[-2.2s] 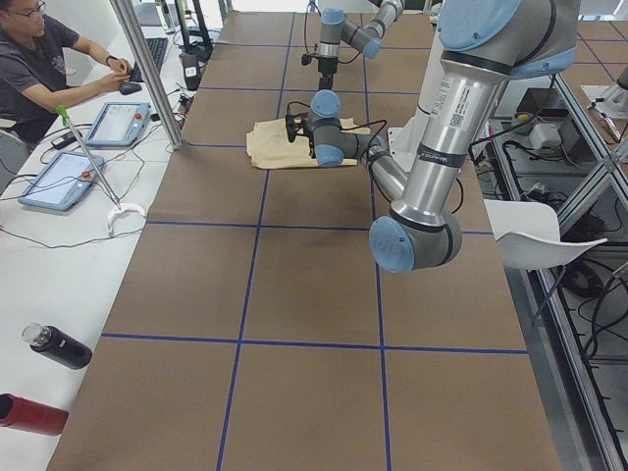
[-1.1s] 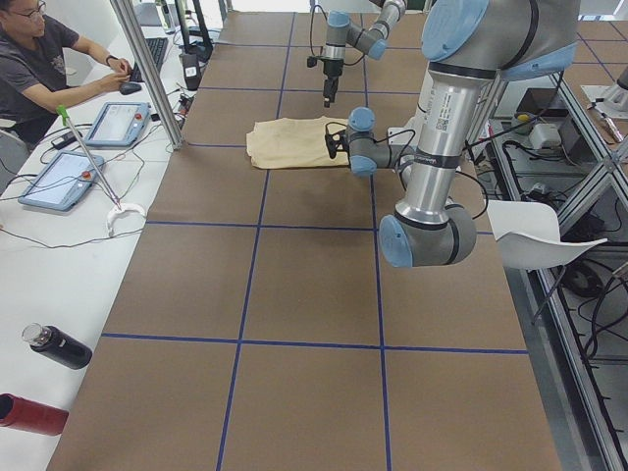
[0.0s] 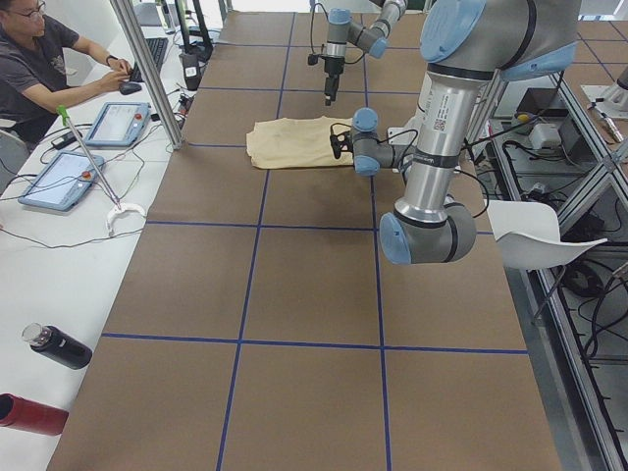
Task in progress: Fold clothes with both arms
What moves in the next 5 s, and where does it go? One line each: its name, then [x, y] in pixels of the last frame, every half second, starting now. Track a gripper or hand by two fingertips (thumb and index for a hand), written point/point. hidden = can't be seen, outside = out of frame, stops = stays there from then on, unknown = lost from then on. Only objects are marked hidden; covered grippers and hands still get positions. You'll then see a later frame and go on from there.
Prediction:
robot's right gripper: [328, 106]/[332, 101] [329, 105]/[333, 101] [329, 104]/[333, 100] [329, 104]/[334, 100] [330, 106]/[336, 102] [339, 119]/[348, 112] [347, 124]/[356, 115] [352, 129]/[361, 119] [352, 130]/[361, 120] [348, 132]/[358, 122] [343, 131]/[355, 122]

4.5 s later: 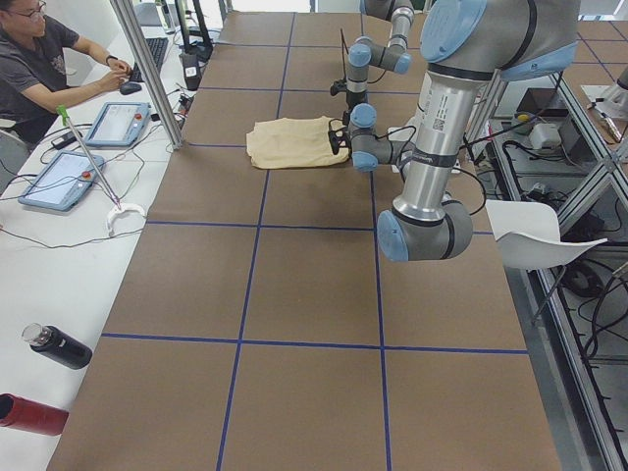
robot's left gripper: [351, 155]/[350, 154] [351, 156]/[350, 155] [351, 155]/[351, 155] [351, 156]/[350, 155] [351, 156]/[350, 155] [351, 156]/[350, 155] [351, 154]/[351, 153] [354, 143]/[354, 142] [363, 141]/[363, 141] [370, 137]/[370, 136] [351, 127]/[351, 126]
robot's right gripper: [348, 132]/[358, 121] [343, 131]/[355, 122] [344, 132]/[355, 124] [347, 133]/[355, 126] [348, 133]/[356, 126] [351, 130]/[352, 129] [351, 128]/[352, 127] [352, 125]/[352, 125] [357, 121]/[358, 121] [364, 120]/[365, 119] [338, 109]/[338, 109]

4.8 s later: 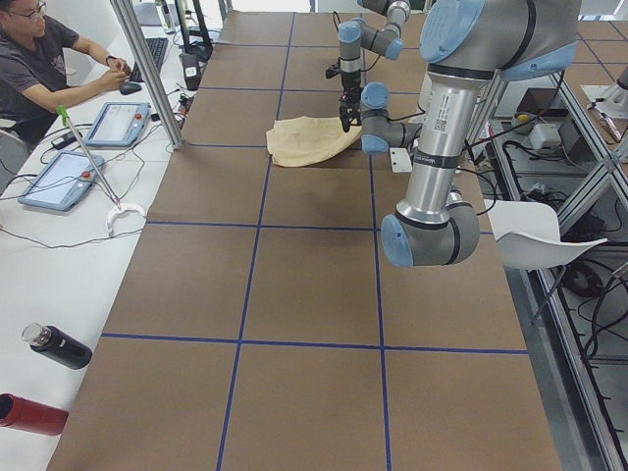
pale yellow shirt: [311, 140] [306, 140] [301, 140] [296, 140] [292, 141] stops
robot's left gripper: [365, 130]/[365, 129] [328, 127]/[328, 126] [298, 135]/[298, 134] [288, 141]/[288, 141] [282, 145]/[282, 144] [279, 148]/[279, 148] [277, 147]/[277, 147] [276, 150]/[276, 140] [268, 159]/[267, 137] [262, 169]/[262, 146] [259, 181]/[260, 157]
robot's right gripper: [353, 116]/[354, 115] [322, 107]/[323, 106] [300, 115]/[301, 115] [293, 117]/[293, 117] [285, 124]/[286, 123] [280, 123]/[281, 123] [279, 123]/[280, 123] [271, 124]/[280, 121] [264, 115]/[277, 109] [282, 122]/[293, 115] [305, 140]/[308, 128]

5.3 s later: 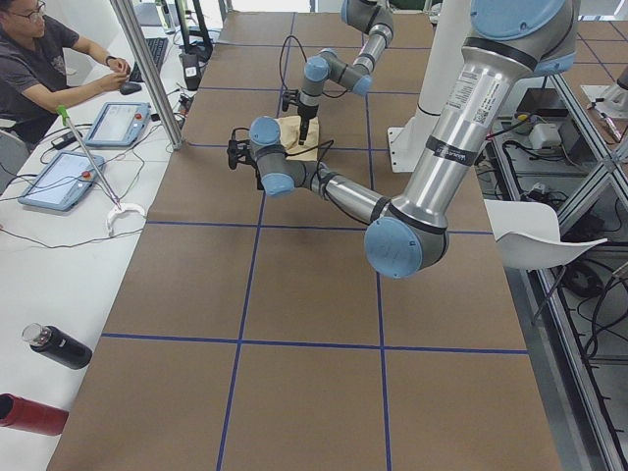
robot's left gripper: [260, 185]/[260, 161] [260, 187]/[260, 163] [260, 189]/[261, 165] [260, 189]/[260, 165] [257, 188]/[258, 164] [255, 189]/[256, 165] [254, 190]/[255, 166] [255, 190]/[255, 166] [254, 190]/[254, 165] [248, 189]/[249, 163] [236, 201]/[239, 175]
robot's right gripper: [301, 144]/[302, 130] [293, 147]/[294, 132] [275, 145]/[277, 130] [259, 136]/[261, 122] [257, 133]/[259, 119] [276, 138]/[277, 124] [285, 145]/[286, 131] [281, 152]/[282, 137] [263, 153]/[265, 138] [249, 147]/[251, 132] [238, 123]/[241, 109]

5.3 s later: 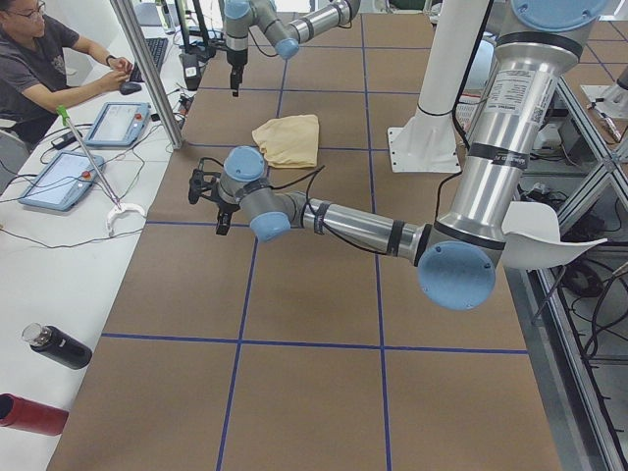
hand on the left: [124, 72]/[129, 75] [124, 72]/[129, 74] [124, 72]/[129, 74] [115, 73]/[120, 76] [96, 78]/[101, 82] [60, 103]/[67, 110] [64, 102]/[71, 109] stops
hand on the right: [125, 68]/[132, 69] [121, 68]/[129, 69] [118, 68]/[126, 69] [108, 70]/[115, 72] [90, 74]/[96, 76] [80, 83]/[86, 85] stops
robot's left gripper: [221, 226]/[226, 198] [183, 265]/[197, 236] [179, 301]/[197, 272] [188, 324]/[207, 295] [190, 316]/[212, 289] [210, 322]/[231, 293] [250, 349]/[263, 315] [256, 350]/[269, 316] stops
robot's right gripper: [236, 99]/[240, 86] [240, 63]/[241, 52] [259, 50]/[260, 39] [268, 43]/[268, 31] [271, 25]/[273, 15] [288, 14]/[288, 6] [305, 12]/[305, 5] [314, 9]/[314, 2] stops

